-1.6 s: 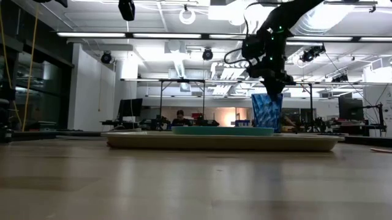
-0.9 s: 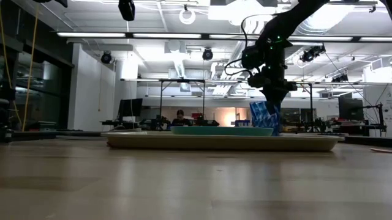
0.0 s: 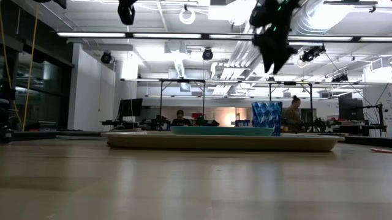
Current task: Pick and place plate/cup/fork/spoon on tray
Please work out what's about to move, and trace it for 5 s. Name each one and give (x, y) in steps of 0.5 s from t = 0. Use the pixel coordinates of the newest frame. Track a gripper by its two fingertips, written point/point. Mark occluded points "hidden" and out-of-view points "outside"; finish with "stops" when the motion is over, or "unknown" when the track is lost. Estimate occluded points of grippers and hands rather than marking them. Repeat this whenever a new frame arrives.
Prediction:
blue patterned cup: (267, 119) (267, 119) (267, 119) (267, 119) (267, 119) (267, 119) (268, 119) (269, 119) (269, 119) (271, 119) (278, 120)
teal plate: (222, 132) (222, 132) (222, 132) (222, 132) (222, 132) (222, 132) (223, 132) (225, 132) (226, 132) (228, 132) (239, 132)
beige tray: (222, 141) (222, 141) (222, 141) (222, 141) (222, 141) (222, 141) (224, 141) (225, 141) (227, 141) (230, 141) (247, 142)
robot's left gripper: outside outside outside outside (114, 93)/(119, 90) (107, 135)/(107, 135) (115, 132)/(115, 132) (123, 129)/(123, 129) (117, 131)/(117, 131) (120, 136)/(120, 136) (137, 134)/(137, 134)
robot's right gripper: (266, 73)/(274, 74) (268, 35)/(275, 44) (253, 0)/(256, 15) outside/(254, 9) outside/(255, 12) (255, 3)/(257, 17) (255, 4)/(258, 19) stops

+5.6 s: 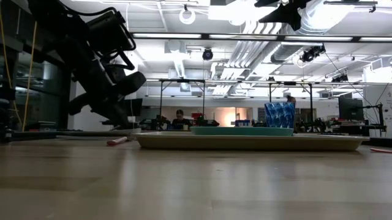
fork with red handle: (121, 141) (121, 141) (121, 141) (116, 140) (109, 140) (108, 141) (109, 141) (108, 141) (106, 141) (118, 132) (149, 109)
robot's left gripper: (126, 125)/(127, 125) (119, 127)/(133, 124) (116, 140)/(132, 136) (119, 143)/(123, 142) (129, 115)/(129, 115) (126, 131)/(130, 130) (123, 139)/(135, 137) (123, 129)/(134, 127) (121, 145)/(129, 145) (126, 131)/(126, 131) (156, 86)/(156, 86)
robot's right gripper: (255, 7)/(259, 21) (253, 17)/(257, 30) stops

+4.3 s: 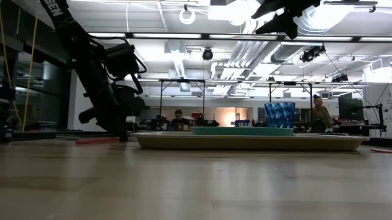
fork with red handle: (105, 141) (137, 118) (168, 95) (177, 127) (179, 134) (180, 135) (184, 134) hidden hidden hidden hidden
robot's left gripper: (122, 144)/(123, 144) (134, 108)/(134, 108) (176, 94)/(176, 94) (180, 123)/(180, 123) (181, 128)/(181, 128) (179, 134)/(179, 134) (184, 131)/(186, 130) (179, 131)/(185, 128) (160, 72)/(164, 70) (144, 22)/(145, 16) (134, 23)/(134, 17)
robot's right gripper: (252, 19)/(256, 32) (252, 19)/(256, 32) (251, 19)/(256, 33) (253, 21)/(258, 35) (254, 22)/(258, 36) (254, 25)/(259, 38) (254, 25)/(259, 38) (253, 24)/(259, 38) (252, 22)/(257, 36) (302, 73)/(310, 77) (350, 120)/(350, 120)

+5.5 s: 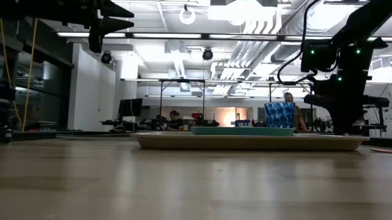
blue patterned cup: (280, 120) (280, 120) (273, 120) (265, 119) (260, 119) stops
teal plate: (242, 132) (242, 132) (231, 132) (220, 132) (212, 131) stops
beige tray: (251, 142) (251, 142) (237, 142) (223, 141) (211, 141) stops
robot's left gripper: (134, 24)/(135, 17) (134, 22)/(135, 15) (134, 20)/(135, 13) (134, 21)/(135, 14) (134, 21)/(135, 15) (134, 21)/(135, 15) (134, 22)/(134, 16) (135, 25)/(136, 19) (136, 26)/(137, 20) (136, 26)/(137, 20) (135, 35)/(136, 29)
robot's right gripper: (337, 135)/(337, 135) (329, 137)/(329, 137) (308, 144)/(308, 144) (336, 122)/(336, 122) (390, 118)/outside (372, 144)/(387, 142) (379, 157)/outside (387, 153)/(388, 153) (354, 112)/(354, 112) outside outside

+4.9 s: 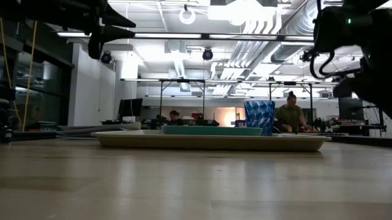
spoon with red handle: hidden hidden (388, 149) (378, 145) (368, 142) (355, 111) (271, 52) (216, 39) (215, 42) (194, 46) (171, 19)
robot's left gripper: (135, 33)/(136, 27) (135, 36)/(136, 30) (135, 35)/(136, 29) (135, 35)/(136, 28) (136, 23)/(137, 16) (136, 15)/(136, 8) (164, 5)/outside (201, 30)/(208, 6) (201, 38)/(206, 27) (187, 46)/(187, 46) (165, 10)/(165, 10)
robot's right gripper: outside outside (391, 157)/outside (371, 155)/(391, 156) (384, 154)/(386, 154) (355, 117)/(355, 117) (273, 58)/(273, 58) (219, 45)/(219, 45) (216, 48)/(216, 48) (218, 47)/(221, 50) (237, 43)/(245, 57)

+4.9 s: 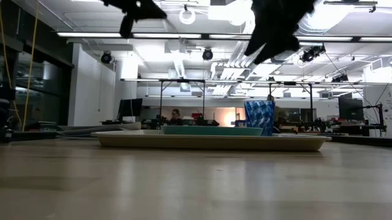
spoon with red handle: (167, 21) (186, 10) (190, 7) (194, 4) (219, 12) (224, 24) (196, 20) (187, 21) (172, 40) (144, 74) (133, 109)
robot's left gripper: (167, 20)/(167, 20) (172, 7)/(172, 7) (182, 4)/(182, 4) (181, 5)/(181, 5) (188, 6)/outside (183, 18)/outside (202, 28)/(205, 5) (206, 23)/(208, 11) (197, 34)/(197, 34) (153, 71)/(153, 71) (140, 113)/(140, 113)
robot's right gripper: (247, 54)/(254, 62) (223, 14)/(225, 33) (218, 0)/(218, 16) (218, 11)/(218, 13) (234, 10)/(234, 10) (237, 12)/(237, 12) (201, 12)/(201, 12) (199, 8)/(199, 8) (207, 7)/(208, 13) (244, 27)/(248, 37) (246, 47)/(251, 56)

